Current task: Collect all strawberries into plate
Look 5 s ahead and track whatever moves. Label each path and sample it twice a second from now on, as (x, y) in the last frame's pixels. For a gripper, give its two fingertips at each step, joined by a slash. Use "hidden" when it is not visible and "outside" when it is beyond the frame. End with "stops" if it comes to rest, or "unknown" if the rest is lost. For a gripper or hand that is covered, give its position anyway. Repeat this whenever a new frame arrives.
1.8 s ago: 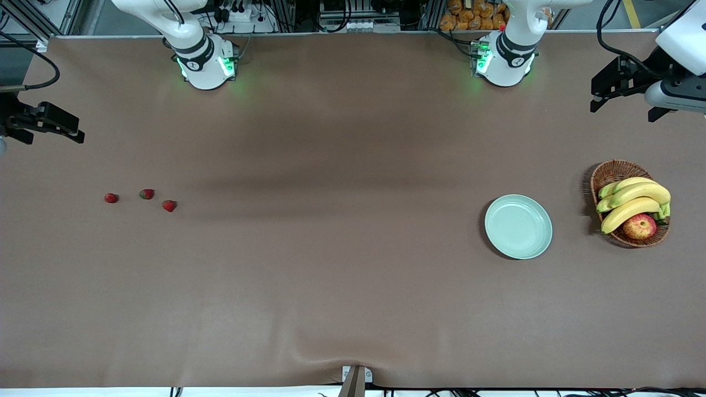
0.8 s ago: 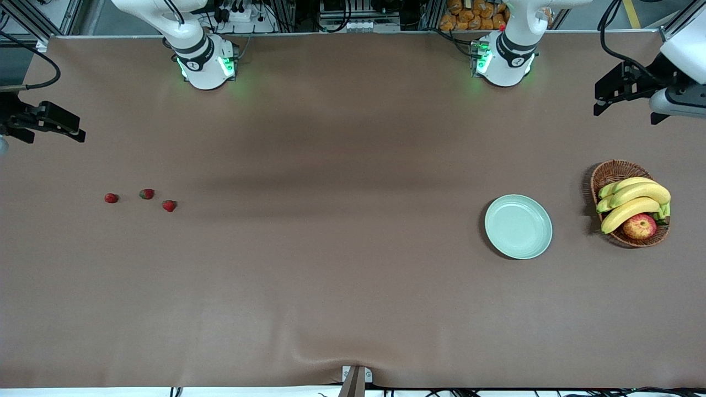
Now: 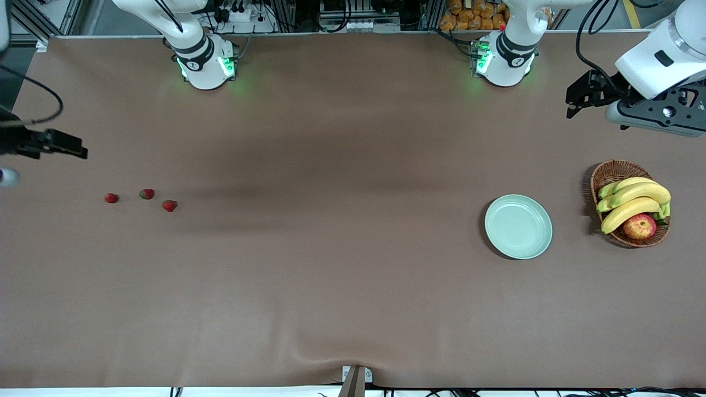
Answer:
red strawberry: (169, 205) (169, 205) (169, 205) (169, 205) (169, 205) (169, 205) (169, 205) (174, 204) (196, 202) (266, 193) (336, 185)
robot's left gripper: (569, 115)/(619, 125) (555, 122)/(602, 133) (543, 121)/(589, 134) (544, 124)/(590, 136) (540, 126)/(585, 138) (540, 127)/(585, 139) (540, 127)/(585, 139) (540, 127)/(584, 139) stops
robot's right gripper: (43, 155)/(86, 155) (81, 199)/(117, 199) (103, 210)/(136, 211) (124, 209)/(154, 210) (140, 204)/(168, 204) (149, 204)/(173, 204) (160, 203)/(178, 203) (165, 202)/(175, 202) (185, 201)/(194, 202) (260, 191)/(269, 194) (333, 179)/(341, 184)

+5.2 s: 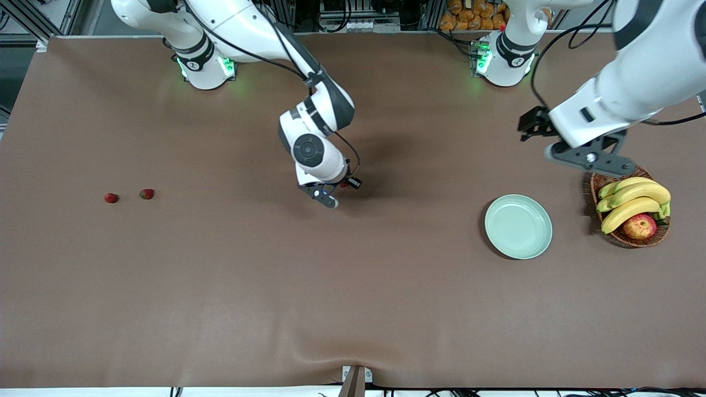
red strawberry: (345, 184) (356, 173) (359, 171) (359, 171) hidden hidden hidden hidden hidden hidden hidden
robot's left gripper: (522, 139)/(566, 149) (482, 158)/(523, 165) (465, 174)/(503, 181) (421, 176)/(454, 183) (363, 162)/(393, 167) (334, 156)/(362, 160) (337, 166)/(364, 170) (339, 167)/(366, 170) (346, 168)/(363, 170) (352, 172)/(361, 173) (429, 219)/(439, 216)
robot's right gripper: (344, 176)/(352, 181) (347, 169)/(359, 178) (337, 173)/(357, 190) (281, 211)/(302, 230) (202, 220)/(229, 235) (148, 221)/(178, 230) (125, 210)/(155, 214) (130, 195)/(157, 199) (129, 189)/(155, 192) (136, 189)/(153, 191) (141, 190)/(155, 191)

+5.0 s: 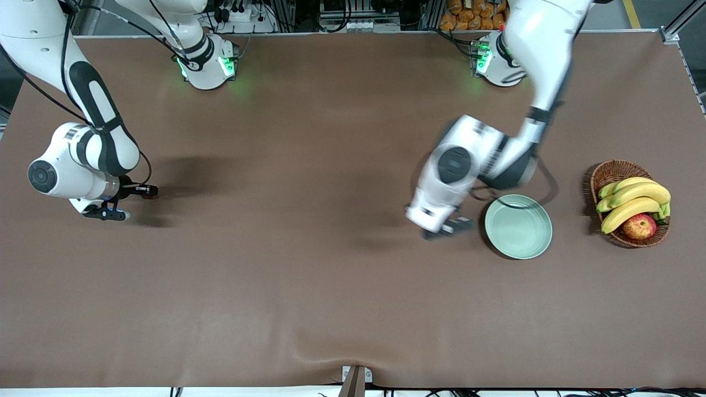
dark red strawberry with green top: (147, 194) (147, 194) (166, 197) (202, 198) (271, 200) (332, 205) (353, 204) (355, 203) (355, 203) (355, 203) hidden
robot's left gripper: (421, 216)/(432, 213) (518, 242)/(528, 238) (512, 234)/(523, 232) (506, 238)/(538, 234) (484, 231)/(517, 228) (482, 230)/(515, 228) (478, 230)/(511, 227) (467, 230)/(499, 227) (442, 230)/(473, 227) (381, 212)/(411, 209) (339, 199)/(368, 200)
robot's right gripper: (140, 189)/(155, 191) (143, 191)/(151, 191) (146, 191)/(154, 193) (196, 191)/(204, 194) (269, 187)/(277, 193) (333, 194)/(339, 201) (355, 197)/(360, 204) (355, 191)/(365, 204) (330, 201)/(345, 226) (242, 205)/(265, 227) (153, 202)/(184, 215)

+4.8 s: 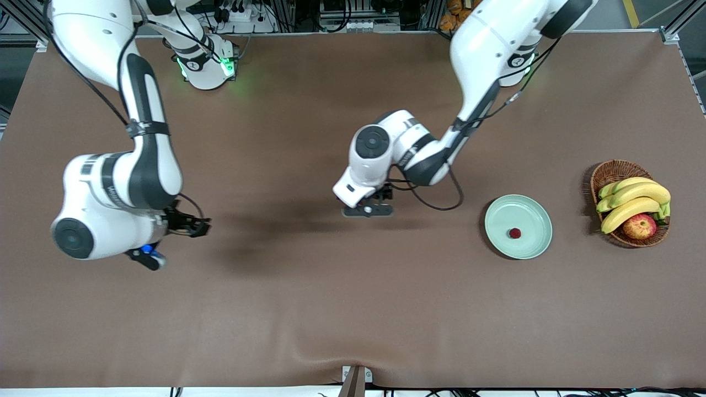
red strawberry: hidden hidden (111, 198) (111, 198) (111, 198) (112, 198) (112, 198) (113, 198) (123, 199) (167, 202) (227, 199)
robot's left gripper: (348, 201)/(378, 200) (337, 199)/(364, 201) (337, 203)/(365, 204) (339, 203)/(364, 204) (342, 204)/(363, 205) (350, 205)/(360, 205) (386, 227)/(398, 225) (468, 236)/(479, 232) (507, 232)/(518, 228) (495, 230)/(518, 223) (479, 233)/(511, 225)
robot's right gripper: (179, 204)/(207, 220) (114, 197)/(145, 206) (94, 195)/(125, 200) (72, 198)/(101, 198) (88, 199)/(109, 198) (97, 197)/(117, 197) (105, 198)/(113, 197) (109, 197)/(117, 196) (115, 198)/(123, 198) (162, 202)/(169, 203) (225, 195)/(232, 199)

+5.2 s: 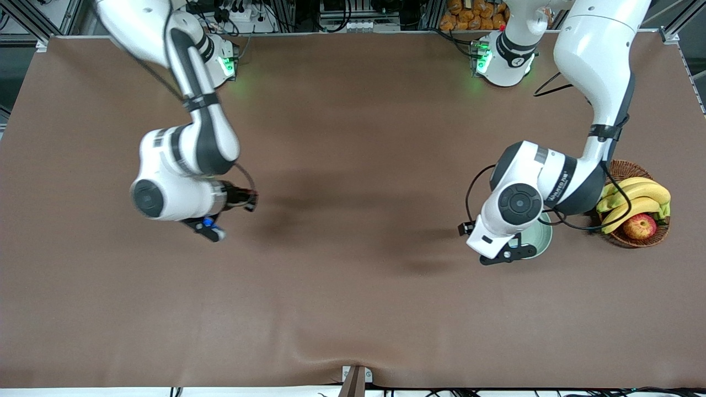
red strawberry: (252, 197) (320, 190) hidden hidden (360, 181) (360, 181) (360, 181) hidden hidden hidden hidden
robot's left gripper: (469, 232)/(502, 225) (458, 236)/(490, 229) (455, 236)/(487, 229) (457, 238)/(489, 231) (447, 236)/(479, 230) (420, 228)/(451, 224) (373, 204)/(403, 201) (339, 185)/(368, 185) (343, 189)/(371, 189) (343, 188)/(371, 187) (345, 184)/(369, 183)
robot's right gripper: (250, 192)/(257, 196) (316, 184)/(323, 189) (356, 184)/(362, 190) (360, 179)/(366, 184) (355, 179)/(370, 194) (323, 189)/(342, 213) (261, 198)/(285, 221) (177, 199)/(207, 213) (155, 200)/(187, 211) (157, 200)/(189, 210) (153, 208)/(183, 217)

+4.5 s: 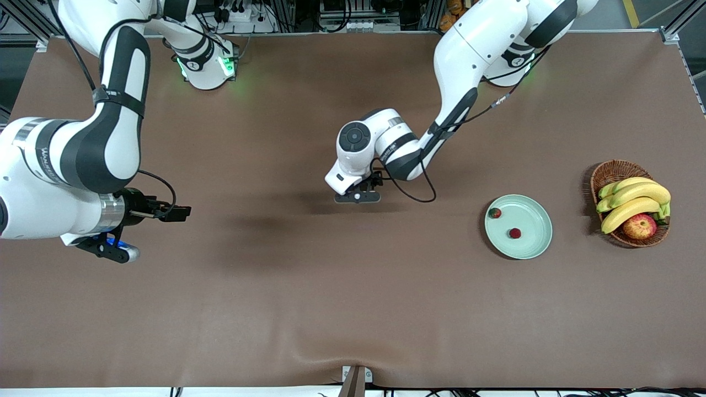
robot's left gripper: (343, 187)/(370, 186) (345, 184)/(369, 183) (350, 183)/(368, 182) (360, 183)/(369, 183) (429, 229)/(439, 225) (512, 243)/(521, 238) (525, 241)/(538, 234) (529, 248)/(560, 235) (546, 209)/(585, 199) (562, 159)/(607, 155) (573, 131)/(621, 134)
robot's right gripper: (157, 200)/(189, 210) (151, 208)/(181, 217) (144, 209)/(175, 215) (109, 202)/(143, 207) (72, 156)/(112, 160) (60, 154)/(101, 160) (54, 156)/(95, 162) (43, 154)/(84, 162) (44, 154)/(85, 161) (43, 161)/(87, 162) (44, 163)/(88, 163)

